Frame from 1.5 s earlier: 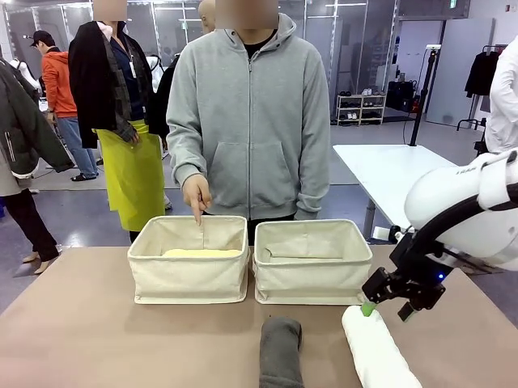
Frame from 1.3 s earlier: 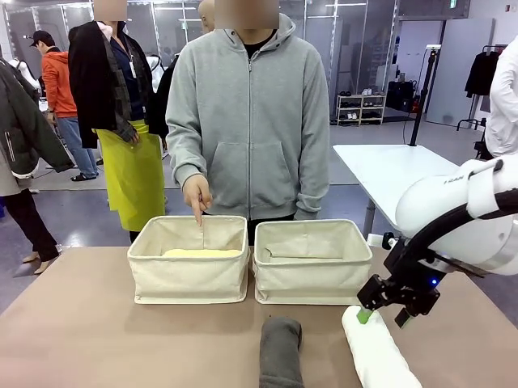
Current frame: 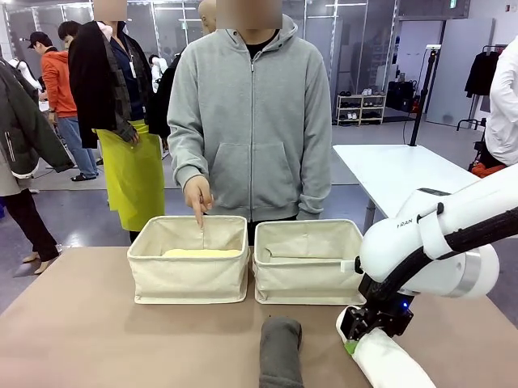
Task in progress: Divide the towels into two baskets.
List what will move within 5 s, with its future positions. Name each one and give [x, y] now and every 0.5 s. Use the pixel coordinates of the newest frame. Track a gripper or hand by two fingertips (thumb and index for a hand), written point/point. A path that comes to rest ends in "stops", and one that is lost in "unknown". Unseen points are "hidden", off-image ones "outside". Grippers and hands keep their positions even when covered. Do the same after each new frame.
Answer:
rolled white towel: [384, 356] [389, 331] [394, 305] [396, 296] [396, 297] [316, 246] [230, 211] [201, 217] [197, 230] [193, 242] [192, 241]
robot's right gripper: [371, 352]/[355, 353] [372, 337]/[358, 339] [374, 295]/[366, 305] [357, 297]/[358, 311] [358, 297]/[359, 311] [291, 250]/[291, 263] [208, 215]/[209, 226] [184, 219]/[184, 228] [180, 231]/[179, 244] [182, 229]/[180, 250] [183, 223]/[180, 248]

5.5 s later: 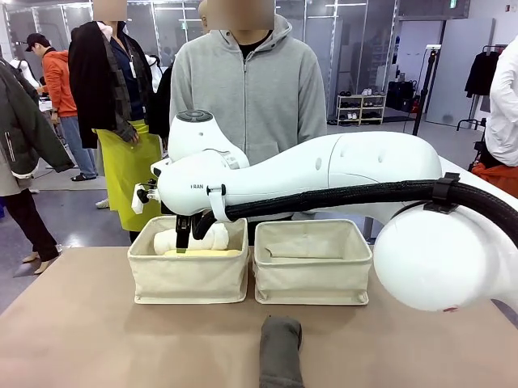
hand on the right: outside outside outside outside outside outside outside outside outside [296, 192]/[303, 209] [300, 200]/[311, 222]
robot's right gripper: [184, 225]/[180, 250] [184, 225]/[180, 250] [184, 218]/[178, 242] [223, 223]/[212, 242] [262, 221]/[248, 229] [340, 237]/[332, 228] [429, 287]/[432, 263] [505, 302]/[508, 266] stops

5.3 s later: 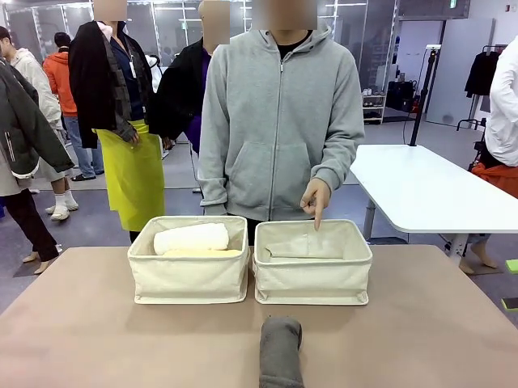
rolled dark gray towel: [281, 359] [281, 359] [281, 359] [281, 359] [281, 359] [281, 359] [281, 359] [280, 362] [282, 351] [291, 328] [311, 299]
robot's right gripper: [503, 303]/[506, 267] [476, 302]/[467, 266] [395, 310]/[363, 276] [339, 338]/[298, 316] [320, 339]/[277, 326] [310, 351]/[265, 344] [302, 369]/[256, 365] [295, 385]/[260, 384] [287, 379]/[262, 378] [291, 333]/[271, 335] [315, 308]/[306, 321]

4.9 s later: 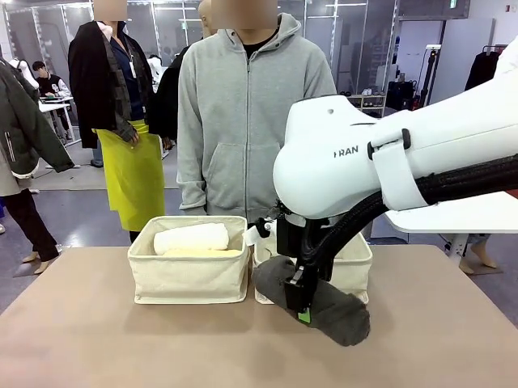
rolled dark gray towel: [311, 300] [311, 297] [319, 254] [314, 234] [313, 239] [313, 248] [314, 258] stops
robot's right gripper: [314, 312]/[303, 323] [314, 308]/[307, 321] [322, 265]/[317, 278] [317, 236]/[318, 247] [312, 242]/[313, 252] [311, 239]/[313, 259] [310, 235]/[312, 255] [310, 236]/[311, 256] [310, 236]/[311, 256] [313, 231]/[313, 250] [345, 232]/[345, 249]

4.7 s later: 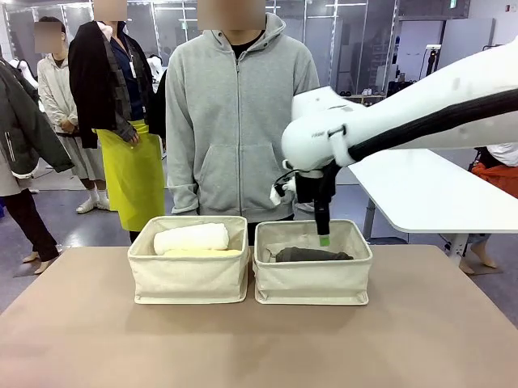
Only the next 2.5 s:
robot's right gripper: [322, 226]/[322, 244] [366, 233]/[365, 247] [422, 241]/[424, 239] [508, 285]/[516, 267] [509, 307]/outside [516, 302]/outside

